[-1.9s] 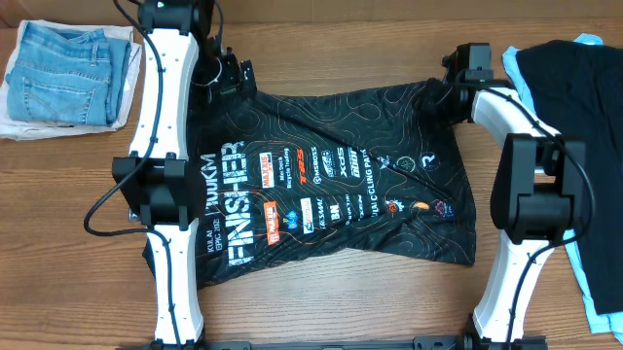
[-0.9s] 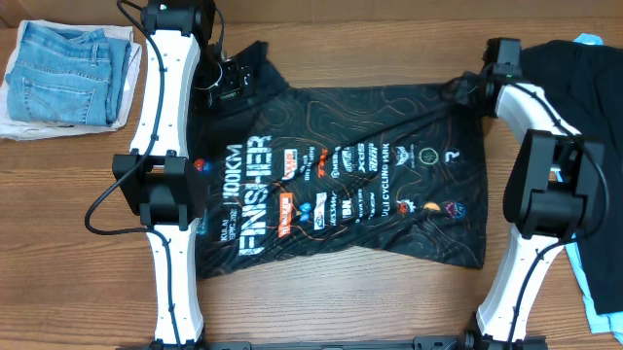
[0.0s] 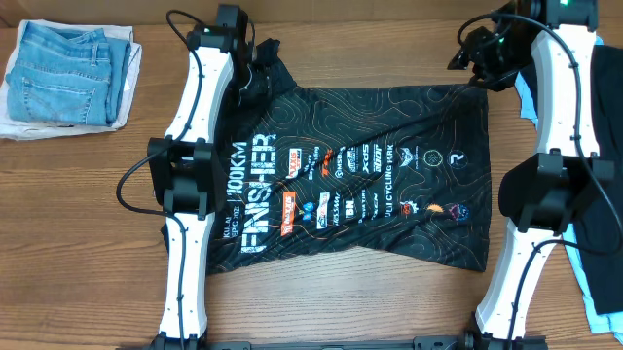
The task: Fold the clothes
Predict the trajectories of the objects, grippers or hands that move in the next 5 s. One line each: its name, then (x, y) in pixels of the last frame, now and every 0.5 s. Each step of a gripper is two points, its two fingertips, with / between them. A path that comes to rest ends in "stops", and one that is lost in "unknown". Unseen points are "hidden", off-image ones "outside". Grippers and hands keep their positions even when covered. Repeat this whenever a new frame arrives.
robot's left gripper: (241, 99)/(269, 94) (237, 66)/(266, 65) (245, 51)/(275, 59) (245, 53)/(270, 62) (252, 55)/(256, 57) (216, 37)/(217, 37) (164, 48)/(205, 43) (167, 39)/(219, 32) (152, 48)/(213, 33) (147, 170)/(208, 148) (200, 253)/(240, 235)
robot's right gripper: (448, 68)/(469, 81) (414, 78)/(436, 87) (406, 83)/(429, 90) (406, 83)/(429, 90) (407, 83)/(430, 90) (411, 88)/(432, 94) (412, 91)/(433, 97) (412, 91)/(434, 99) (431, 74)/(484, 91) (428, 160)/(481, 176) (416, 183)/(455, 197)

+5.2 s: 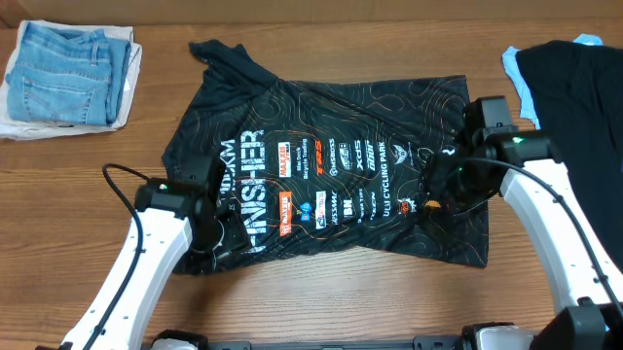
robot's left gripper: (215, 262)/(244, 248) (225, 281)/(253, 265) (226, 285)/(255, 269) (233, 283)/(249, 273) (237, 282)/(248, 275) (213, 269)/(252, 251) (215, 275)/(240, 265) (228, 269)/(229, 269) (220, 271)/(221, 271) stops
robot's right gripper: (417, 188)/(445, 200) (433, 205)/(459, 224) (446, 200)/(469, 219) (445, 208)/(464, 224) (445, 207)/(463, 223) (442, 203)/(466, 223) (443, 207)/(464, 224) (452, 214)/(456, 217) (457, 214)/(458, 214) (445, 198)/(461, 212) (448, 215)/(449, 215)

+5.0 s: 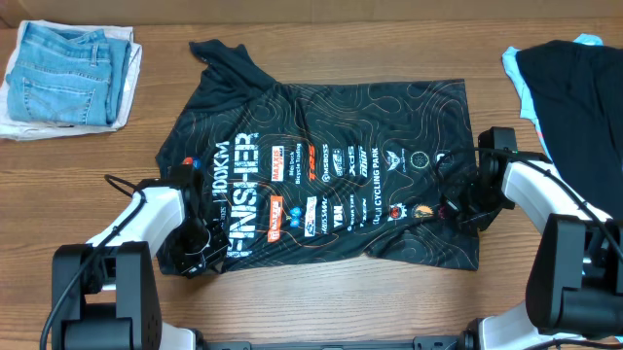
robot's left gripper: (216, 271)/(217, 271) (205, 266)/(205, 266) (181, 259)/(212, 241) (174, 262)/(218, 238) (176, 261)/(219, 237) (178, 258)/(220, 233) (178, 258)/(221, 234) (178, 262)/(221, 238) (177, 264)/(221, 240) (167, 271)/(213, 246) (164, 272)/(201, 238)
robot's right gripper: (448, 215)/(449, 215) (461, 217)/(469, 224) (453, 218)/(486, 241) (443, 235)/(471, 258) (450, 244)/(478, 271) (437, 266)/(463, 298) (438, 261)/(459, 289) (447, 274)/(447, 275) (486, 241)/(486, 241) (484, 253)/(484, 253) (483, 254)/(483, 254)

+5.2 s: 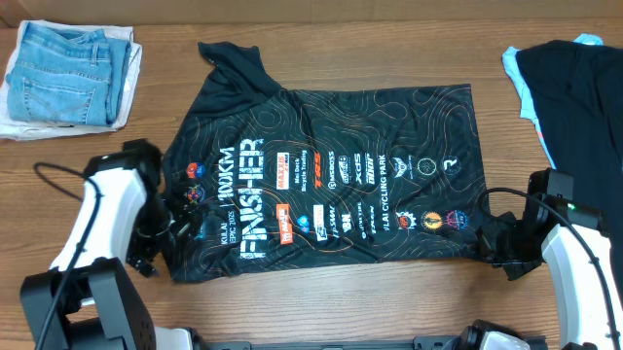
robot's left gripper: (158, 275)/(192, 238) (167, 288)/(197, 249) (183, 275)/(192, 263) (179, 284)/(179, 283) (163, 249)/(168, 244) (165, 217)/(167, 216) (171, 236)/(171, 236) (180, 269)/(184, 266) (199, 269)/(210, 255) (214, 276)/(237, 252) (216, 278)/(229, 261)
robot's right gripper: (482, 254)/(482, 254) (481, 253)/(481, 253) (480, 252)/(480, 252) (483, 245)/(483, 245) (491, 206)/(492, 206) (482, 194)/(482, 194) (471, 187)/(471, 187) (472, 192)/(472, 192) stops

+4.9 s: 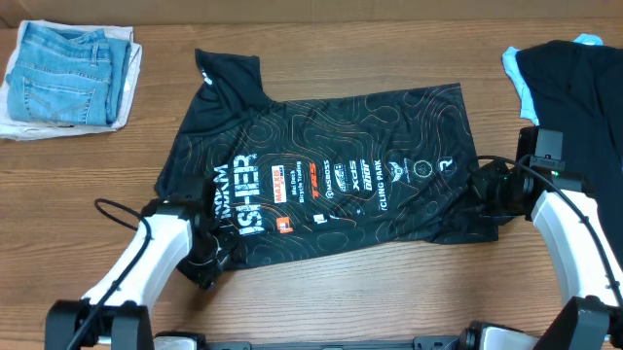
black printed cycling T-shirt: (318, 171) (318, 170) (319, 166) (320, 161) stops
robot's left gripper: (213, 282)/(231, 259) (218, 283)/(219, 283) (219, 232)/(219, 232) (206, 209)/(206, 208) (198, 187)/(202, 183) (186, 220)/(223, 189) (199, 250)/(234, 218) (217, 242)/(224, 234) (217, 239)/(217, 239) (216, 194)/(216, 194) (211, 174)/(211, 173)
robot's right gripper: (472, 192)/(472, 192) (472, 191)/(472, 192) (475, 173)/(476, 174) (475, 159)/(475, 159) (467, 155)/(467, 155) (456, 155)/(461, 164) (454, 154)/(463, 170) (454, 157)/(463, 172) stops

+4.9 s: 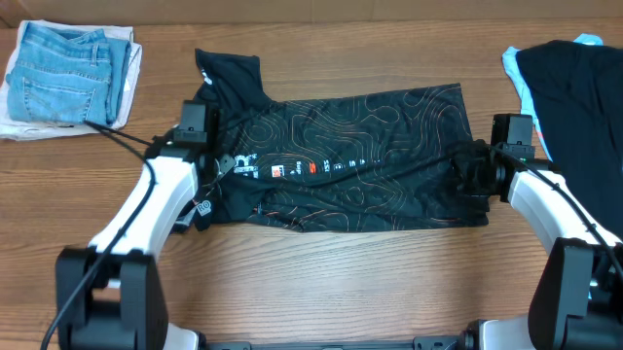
robot's left gripper: (210, 175)/(210, 175) (198, 178)/(215, 166) (180, 212)/(221, 188) (187, 236)/(230, 211) (215, 262)/(252, 233) (210, 247)/(239, 218) (223, 235)/(226, 232) (203, 231)/(213, 223) (196, 235)/(221, 217) (204, 241)/(225, 225) (212, 236)/(222, 228)
robot's right gripper: (453, 161)/(462, 175) (453, 164)/(461, 178) (447, 161)/(466, 190) (443, 156)/(469, 192) (439, 152)/(463, 188) stops

